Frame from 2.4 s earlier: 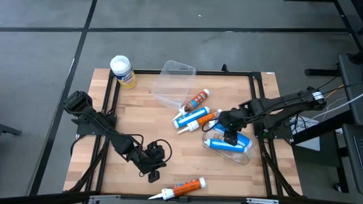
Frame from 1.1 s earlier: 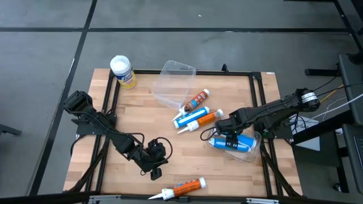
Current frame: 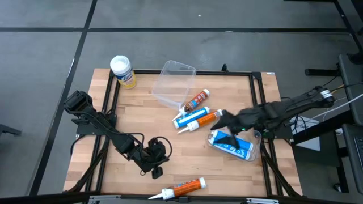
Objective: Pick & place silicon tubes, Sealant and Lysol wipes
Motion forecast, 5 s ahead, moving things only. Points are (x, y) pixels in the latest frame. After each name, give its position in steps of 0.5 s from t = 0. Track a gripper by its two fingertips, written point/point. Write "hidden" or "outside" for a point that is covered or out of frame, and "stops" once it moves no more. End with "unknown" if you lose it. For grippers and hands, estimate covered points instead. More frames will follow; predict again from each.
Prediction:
orange sealant tube: (182, 189) (182, 189) (182, 189) (182, 189) (182, 189) (182, 189) (187, 179) (193, 167) (199, 154) (201, 150) (201, 147)
robot's left gripper: (169, 159)/(169, 160) (170, 157)/(170, 158) (175, 164)/(175, 164) (169, 182)/(169, 182) (164, 194)/(164, 194) (159, 203)/outside (158, 198)/(158, 198) (165, 161)/(165, 161) (160, 140)/(160, 140) (149, 118)/(149, 118) (156, 110)/(156, 110)
robot's right gripper: (214, 143)/(211, 130) (241, 135)/(232, 121) (249, 133)/(240, 120) (247, 133)/(238, 120) (245, 133)/(237, 119) (243, 134)/(235, 121) (239, 136)/(232, 123) (237, 137)/(230, 125) stops

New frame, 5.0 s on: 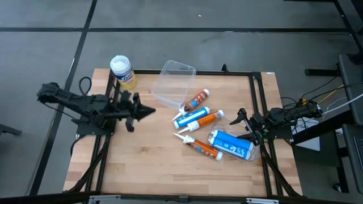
robot's left gripper: (156, 110)/(156, 110) (143, 104)/(143, 104) (142, 109)/(142, 109) (144, 116)/(144, 116) stops
robot's right gripper: (236, 138)/(230, 125) (239, 126)/(233, 116) (242, 116)/(236, 106) (231, 116)/(228, 105) (213, 120)/(214, 110) (203, 121)/(204, 112) (201, 128)/(200, 120) (198, 123)/(194, 112) (195, 115)/(192, 104) (195, 114)/(192, 103) (197, 113)/(195, 102)

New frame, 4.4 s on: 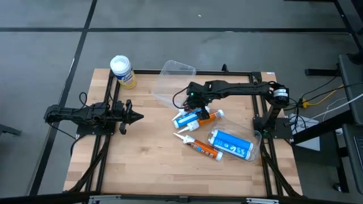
blue silicone tube: (192, 117) (192, 117) (192, 117) (192, 118) (192, 117) (191, 115) (191, 113) (194, 112) (200, 112) (206, 113) (217, 117)
orange sealant tube: (201, 147) (201, 147) (201, 147) (201, 149) (199, 154) (196, 161) (194, 167) (191, 174) (188, 179) (186, 185) (188, 181)
robot's right gripper: (196, 115)/(193, 103) (195, 113)/(193, 101) (199, 119)/(195, 108) (198, 120)/(194, 110) (197, 118)/(194, 112) (197, 117)/(194, 110) (197, 115)/(194, 108) (200, 117)/(199, 110) (203, 120)/(203, 113) (210, 119)/(212, 112) (222, 121)/(225, 113)

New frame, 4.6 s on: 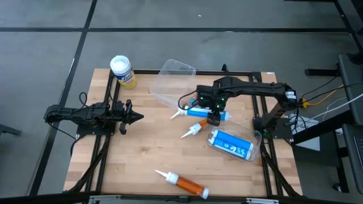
blue silicone tube: (208, 113) (219, 118) (230, 123) (238, 127) (238, 127) (236, 131) (235, 132) (234, 130) stops
orange sealant tube: (186, 185) (188, 180) (190, 175) (191, 171) (192, 169) (192, 168) (192, 169) (191, 171) (191, 173) (190, 174) (189, 177)
orange sealant tube: (206, 123) (206, 123) (206, 123) (206, 123) (206, 123) (206, 123) (206, 122) (204, 120) (203, 119) (200, 116) (197, 113)
shallow clear plastic container: (234, 139) (234, 139) (234, 139) (234, 139) (234, 139) (234, 139) (234, 138) (234, 135) (233, 132) stops
robot's right gripper: (212, 120)/(214, 113) (225, 122)/(228, 115) (238, 132)/(242, 125) (241, 134)/(244, 128) (240, 134)/(243, 128) (241, 137)/(243, 131) (238, 138)/(240, 132) (237, 136)/(240, 129) (234, 137)/(240, 128) (231, 131)/(237, 121) (228, 131)/(228, 127)

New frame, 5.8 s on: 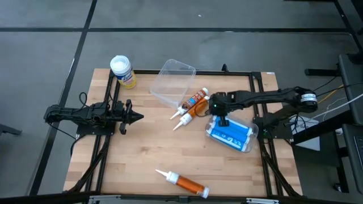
blue silicone tube: (229, 134) (230, 122) (232, 110) (233, 100) stops
blue silicone tube: (226, 139) (226, 126) (226, 112) (226, 101) stops
blue silicone tube: (232, 127) (235, 117) (238, 107) (240, 98) stops
shallow clear plastic container: (231, 131) (233, 119) (234, 107) (235, 98) stops
robot's right gripper: (216, 112)/(216, 112) (222, 96)/(222, 96) (234, 87)/(234, 87) (241, 78)/(241, 78) (235, 79)/(235, 79) (232, 110)/(232, 109) (243, 123)/(243, 123) (235, 122)/(235, 122) (228, 119)/(228, 118) (227, 115)/(227, 114) (227, 115)/(227, 114)

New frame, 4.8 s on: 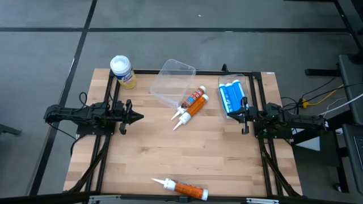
robot's left gripper: (144, 117)/(144, 117) (143, 117)/(143, 117) (142, 118)/(142, 118) (149, 127)/(149, 127) (163, 130)/(163, 130) (168, 145)/(168, 145) (171, 166)/(171, 166) (165, 185)/(164, 187) (168, 179)/(163, 190) (176, 174)/(171, 188) (177, 179)/(172, 192)

